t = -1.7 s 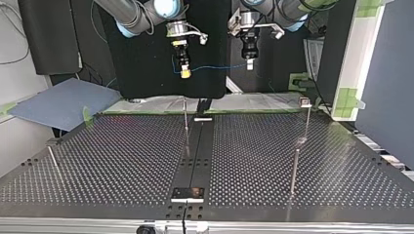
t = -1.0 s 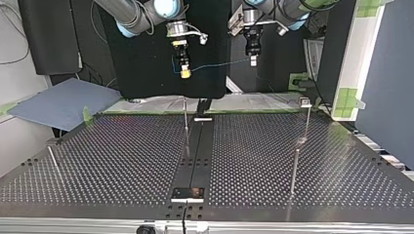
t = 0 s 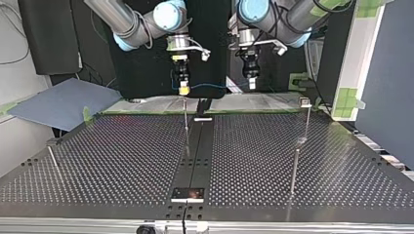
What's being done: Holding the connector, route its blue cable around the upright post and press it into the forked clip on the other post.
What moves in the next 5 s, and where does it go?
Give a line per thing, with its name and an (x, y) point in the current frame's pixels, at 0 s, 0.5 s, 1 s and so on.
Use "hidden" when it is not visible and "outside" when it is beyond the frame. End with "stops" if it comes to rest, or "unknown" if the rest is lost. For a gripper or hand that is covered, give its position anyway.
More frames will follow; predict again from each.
thin blue cable: (237, 86) (241, 101) (252, 113) (269, 123) (290, 138) (296, 156) (296, 165) (290, 168) (284, 172) (279, 174) (275, 174)
robot's left gripper: (252, 86) (262, 103) (283, 110) (307, 127) (338, 148) (347, 171) (342, 175) (337, 179) (324, 179) (316, 171) (313, 169)
robot's right gripper: (185, 89) (183, 109) (183, 127) (193, 129) (200, 137) (200, 152) (199, 157) (197, 158) (191, 163) (190, 160) (190, 156)

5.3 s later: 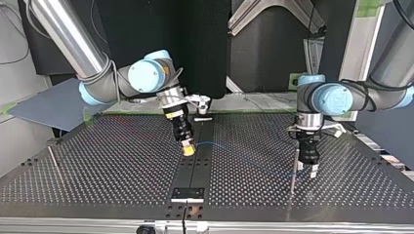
thin blue cable: (272, 172) (265, 169) (258, 163) (254, 155) (252, 147) (251, 139) (250, 131) (249, 127) (251, 127) (252, 128) (255, 129)
robot's right gripper: (190, 148) (179, 137) (168, 126) (166, 110) (160, 97) (156, 83) (158, 71) (155, 70) (157, 67) (159, 64) (156, 69)

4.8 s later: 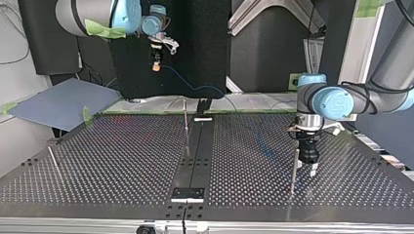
robot's left gripper: (307, 170) (308, 169) (308, 168) (311, 161) (323, 145) (336, 150) (355, 168) (345, 162) (313, 148) (313, 148) (322, 143)
robot's right gripper: (157, 66) (158, 74) (154, 79) (149, 87) (143, 89) stops

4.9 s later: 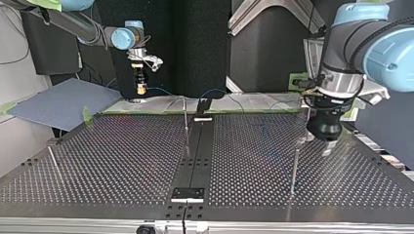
robot's left gripper: (320, 145) (327, 142) (326, 148) (303, 145) (288, 138) (280, 134) (272, 137) (255, 133) (270, 141) (279, 146) (278, 145)

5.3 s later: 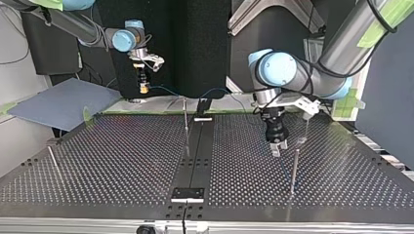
robot's left gripper: (280, 150) (290, 158) (289, 156) (287, 151) (279, 151) (283, 157) (283, 163) (277, 158) (274, 146) (264, 137) (260, 130)

